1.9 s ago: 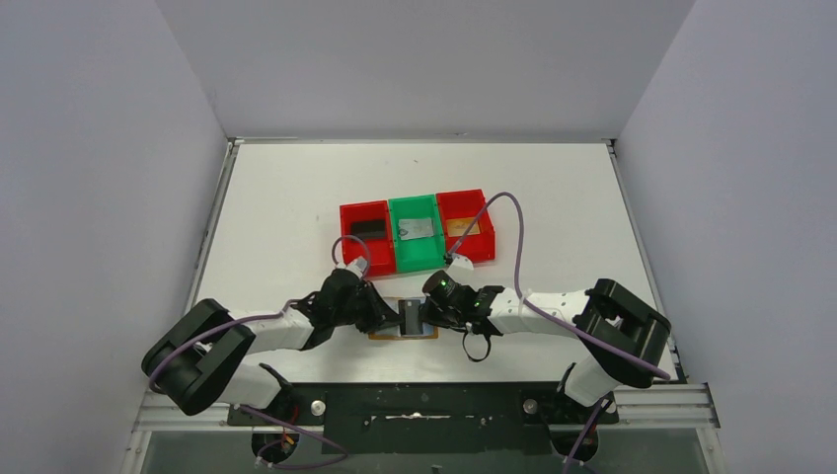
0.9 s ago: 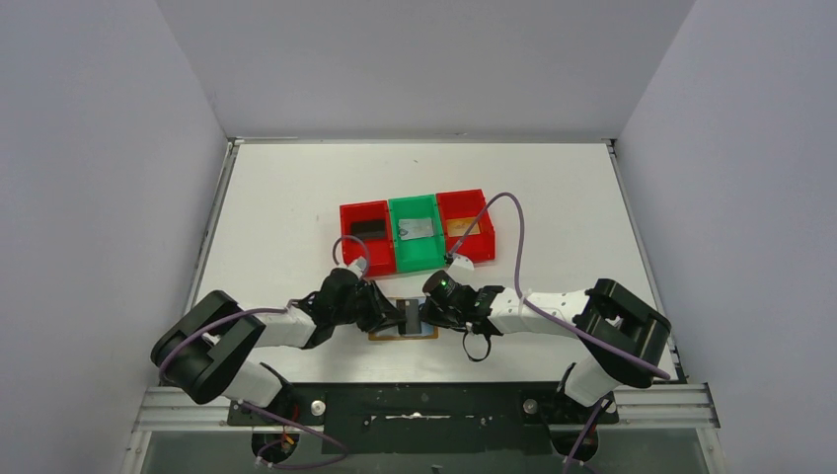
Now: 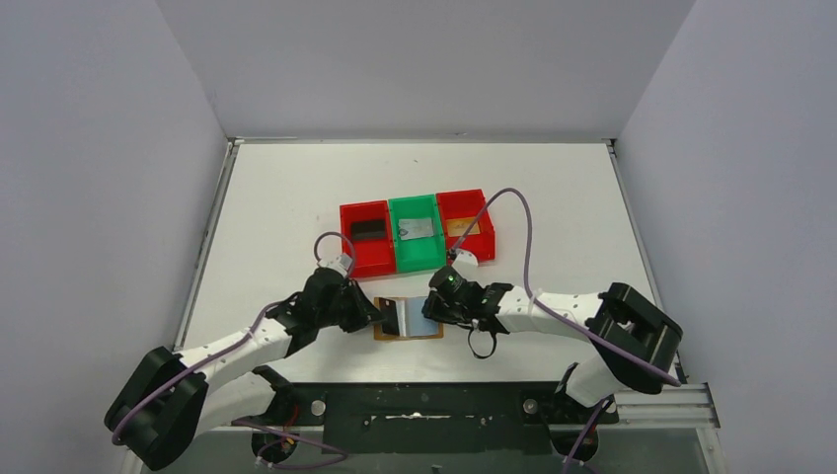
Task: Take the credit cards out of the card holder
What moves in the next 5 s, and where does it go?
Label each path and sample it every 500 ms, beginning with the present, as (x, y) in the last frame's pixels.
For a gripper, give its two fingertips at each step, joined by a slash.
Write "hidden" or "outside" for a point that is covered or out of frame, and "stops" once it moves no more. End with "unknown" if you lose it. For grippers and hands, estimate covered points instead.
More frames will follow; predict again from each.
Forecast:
black credit card: (388, 317) (384, 308) (380, 298) (380, 293) (386, 292) (392, 291) (395, 290) (405, 280) (399, 261) hidden (370, 216)
robot's left gripper: (386, 317)/(386, 317) (382, 309)/(382, 309) (375, 301)/(375, 301) (376, 298)/(376, 298) (383, 293)/(383, 293) (385, 294)/(385, 294) (376, 295)/(386, 293) (334, 277)/(363, 269) (258, 269)/(290, 248) (256, 270)/(288, 250) (247, 271)/(279, 249)
robot's right gripper: (423, 311)/(429, 312) (405, 311)/(411, 312) (405, 314)/(417, 315) (398, 289)/(417, 290) (389, 282)/(397, 282) (393, 284)/(394, 284) (397, 284)/(397, 284) (409, 275)/(409, 275) (403, 262)/(403, 262) (373, 236)/(373, 236) (362, 229)/(362, 229)

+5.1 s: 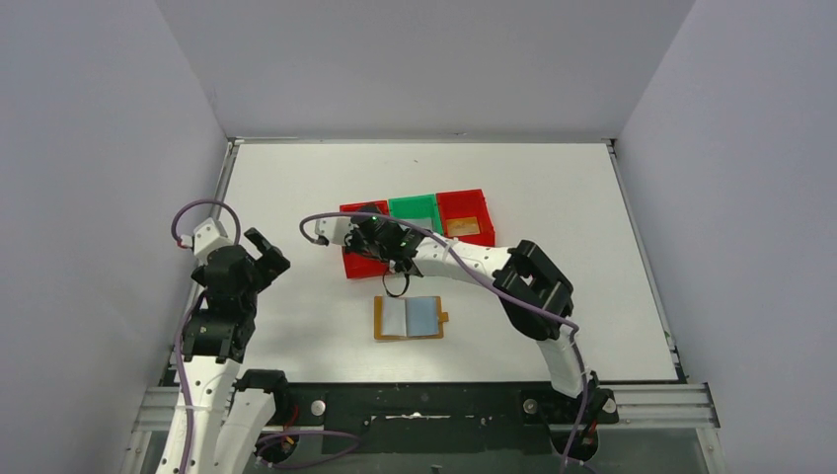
robot's left gripper: (245, 272)/(277, 250) (238, 276)/(270, 251) (237, 277)/(269, 251) (237, 277)/(269, 251) (245, 274)/(277, 250) (255, 273)/(287, 252) (259, 273)/(291, 253) (261, 273)/(292, 254) (300, 273)/(326, 260) (378, 317)/(398, 311) (380, 327)/(394, 321)
robot's right gripper: (363, 227)/(363, 227) (364, 221)/(364, 221) (366, 232)/(367, 223) (361, 228)/(365, 210) (388, 237)/(409, 219) (419, 298)/(446, 298) (403, 308)/(431, 305) (407, 312)/(425, 310) (405, 316)/(422, 313) (405, 318)/(423, 317) (408, 312)/(424, 314)

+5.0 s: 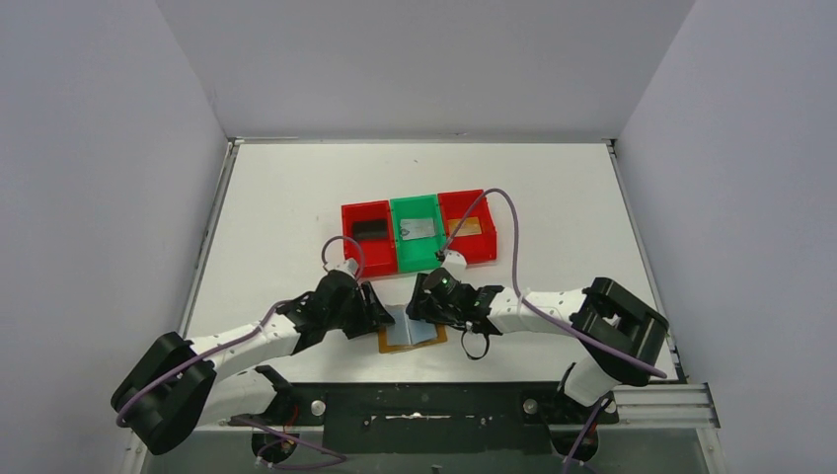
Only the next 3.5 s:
robot's left gripper: (381, 327)/(394, 322) (380, 325)/(389, 321) (370, 321)/(384, 316) (360, 311)/(380, 304) (322, 284)/(352, 270) (274, 278)/(311, 257) (261, 278)/(300, 256) (256, 276)/(295, 255)
robot's right gripper: (408, 311)/(424, 314) (407, 310)/(424, 314) (425, 305)/(448, 310) (420, 316)/(442, 320) (434, 278)/(466, 281) (498, 244)/(537, 255) (534, 227)/(575, 240) (520, 224)/(560, 231)

